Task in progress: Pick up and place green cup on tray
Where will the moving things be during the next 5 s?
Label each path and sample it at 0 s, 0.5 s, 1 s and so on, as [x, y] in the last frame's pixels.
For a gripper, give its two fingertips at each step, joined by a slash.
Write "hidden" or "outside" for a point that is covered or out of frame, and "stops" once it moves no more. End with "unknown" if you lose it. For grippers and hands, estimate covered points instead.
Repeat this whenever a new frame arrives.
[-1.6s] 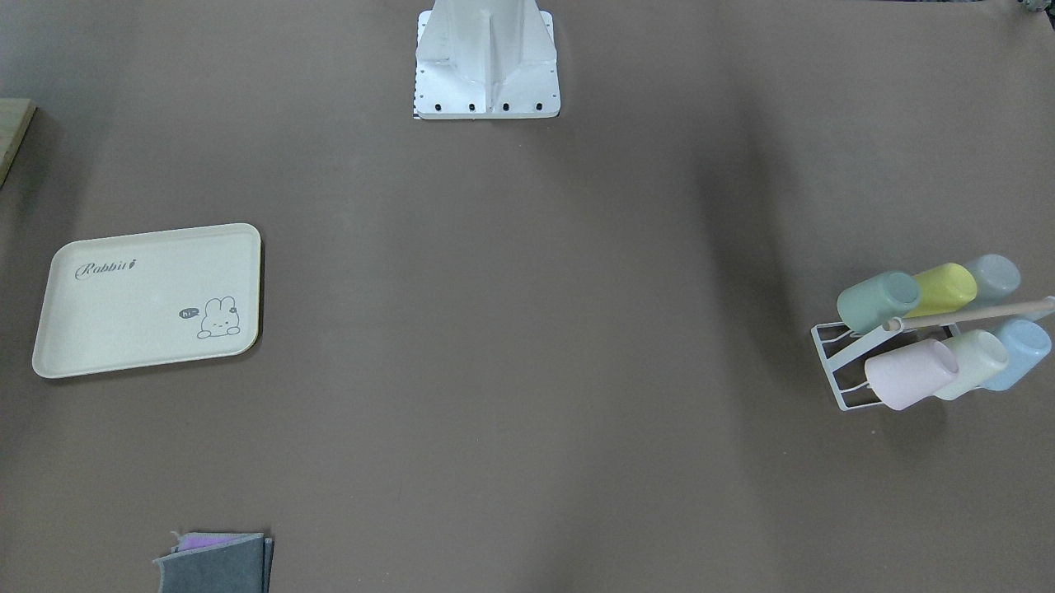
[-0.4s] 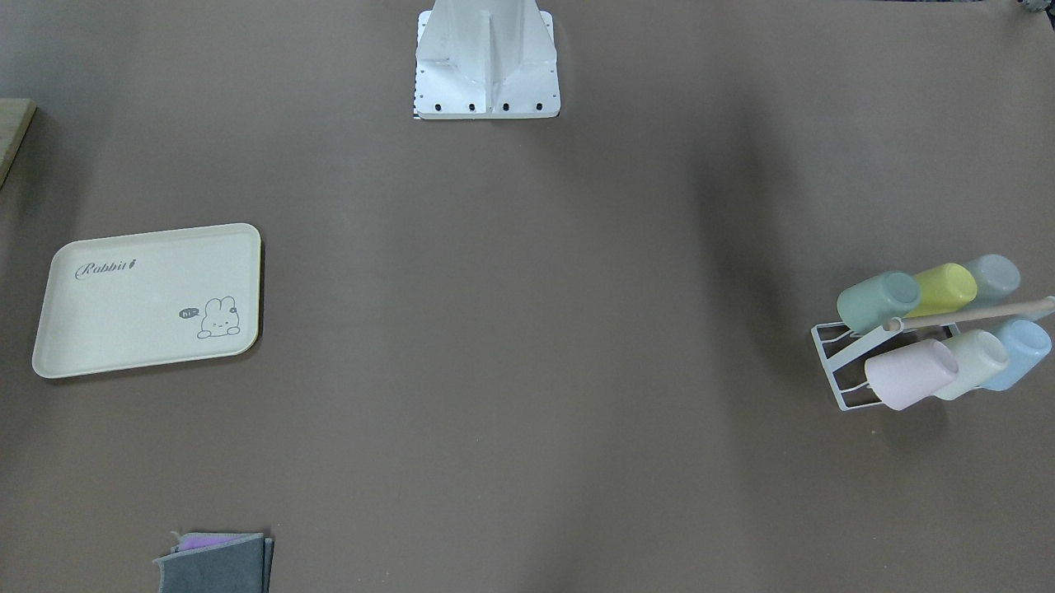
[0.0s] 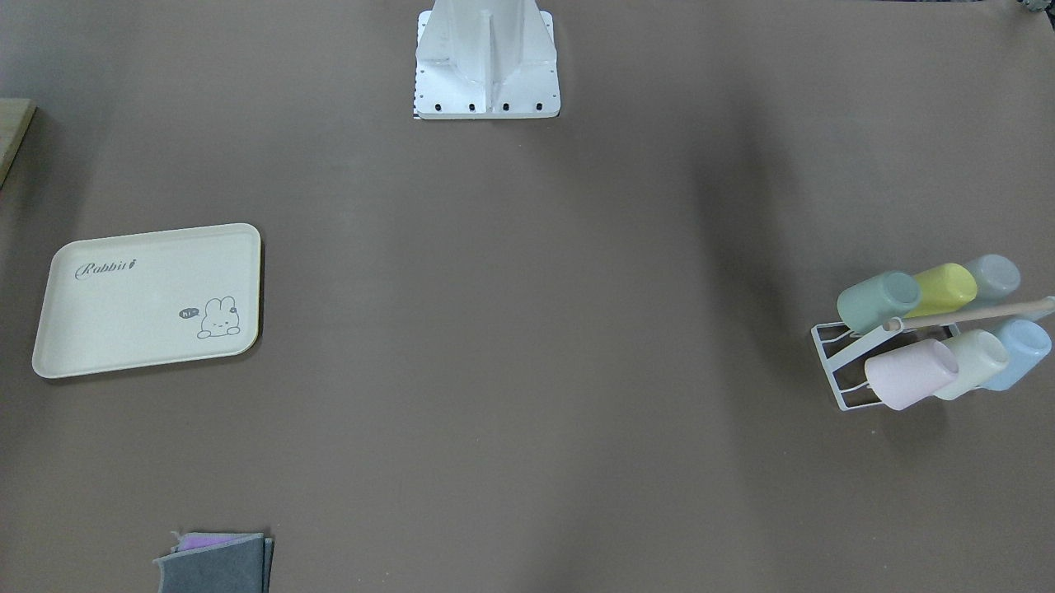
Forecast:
robot's left gripper: outside outside outside outside/[1026, 146] outside/[982, 150] [1028, 201]/[955, 169] [976, 214]/[918, 179] [942, 233]/[906, 194] [899, 265]/[890, 221] [870, 283]/[884, 237] [857, 295]/[878, 248]
robot's right gripper: outside outside outside outside outside outside outside outside outside [25, 288]/outside [49, 297]/outside

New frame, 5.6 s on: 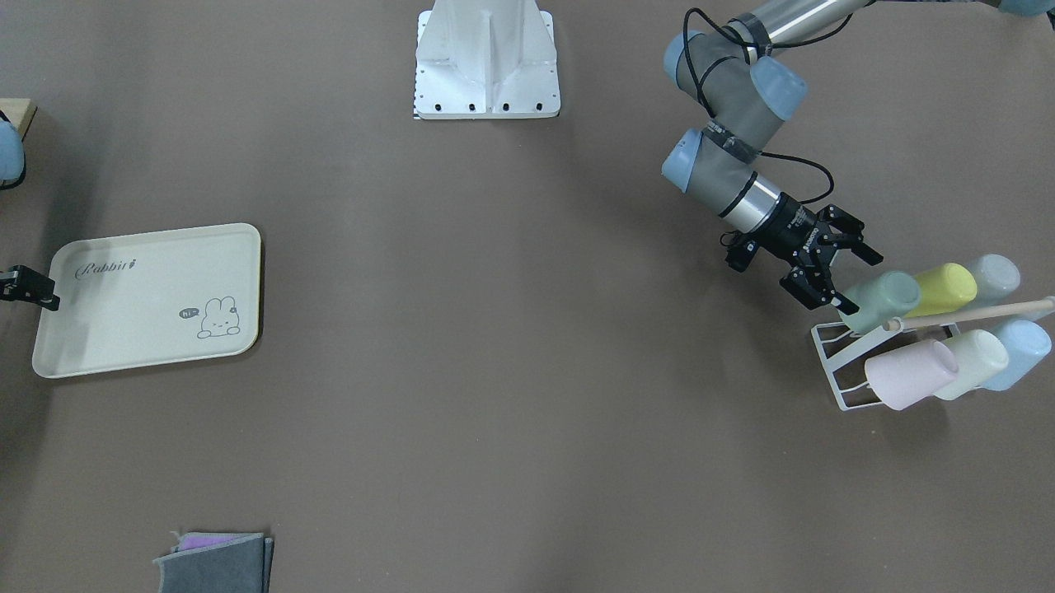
green cup: [879, 301] [879, 301] [880, 301] [883, 301] [885, 301] [910, 287] [922, 274] [886, 272] [850, 269] [809, 269] [757, 277]
white rabbit tray: [148, 300] [148, 300] [149, 300] [150, 303] [181, 303] [309, 300] [419, 294] [453, 277] [486, 260] [505, 249] [497, 250]
robot's left gripper: [857, 310]/[880, 263] [854, 325]/[877, 280] [855, 327]/[878, 283] [861, 325]/[879, 290] [863, 323]/[878, 293] [883, 318]/[896, 288] [909, 290]/[922, 259] [893, 271]/[905, 241] [820, 271]/[829, 246] [784, 284]/[788, 265] [758, 298]/[754, 287]
robot's right gripper: [60, 304]/[5, 308] [67, 310]/[19, 314] [66, 312]/[36, 315] [60, 312]/[55, 312] [82, 310]/[78, 310] [190, 308]/[187, 308] [336, 293]/[333, 293] [399, 278]/[396, 279] [417, 265]/[414, 266] [412, 257]/[409, 258] [399, 251]/[395, 252]

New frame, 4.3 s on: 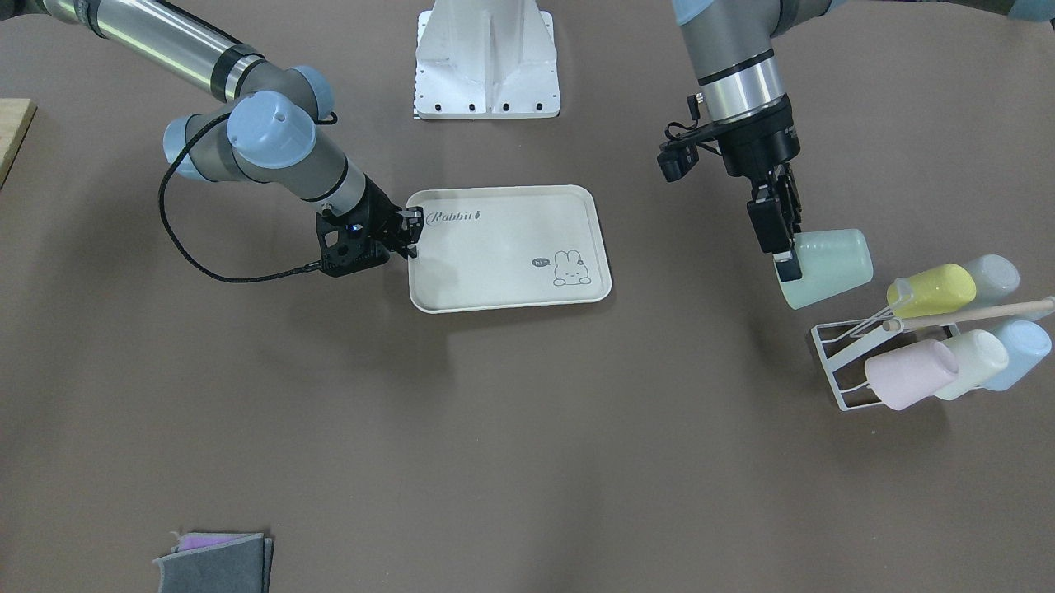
green cup: [826, 267] [775, 274] [723, 282] [629, 239] [575, 229] [521, 219] [480, 215] [484, 234] [488, 248] [495, 245] [503, 242]
robot's left gripper: [794, 279]/[800, 259] [768, 296]/[766, 282] [705, 285]/[698, 272] [614, 237]/[603, 219] [512, 184]/[503, 160] [480, 191]/[469, 162] [486, 232]/[471, 201] [490, 256]/[474, 225] [493, 259]/[477, 229] [488, 252]/[473, 222] [503, 258]/[483, 217]
robot's right gripper: [417, 258]/[414, 259] [402, 254]/[399, 254] [380, 239]/[349, 246] [233, 256]/[181, 261] [33, 253]/outside outside outside outside outside outside outside

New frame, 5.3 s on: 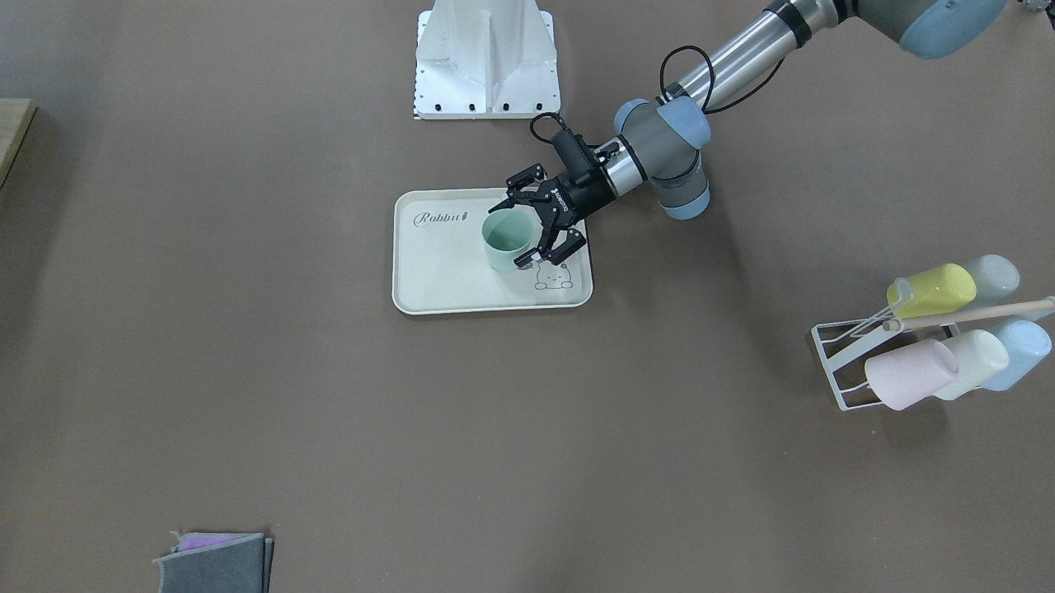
robot's left gripper: [514, 261]/[491, 217] [509, 256]/[486, 210] [497, 255]/[472, 209] [538, 289]/[502, 248] [641, 309]/[592, 280] [718, 307]/[663, 288] [742, 296]/[677, 272] [876, 281]/[798, 257] outside/[980, 228] outside outside

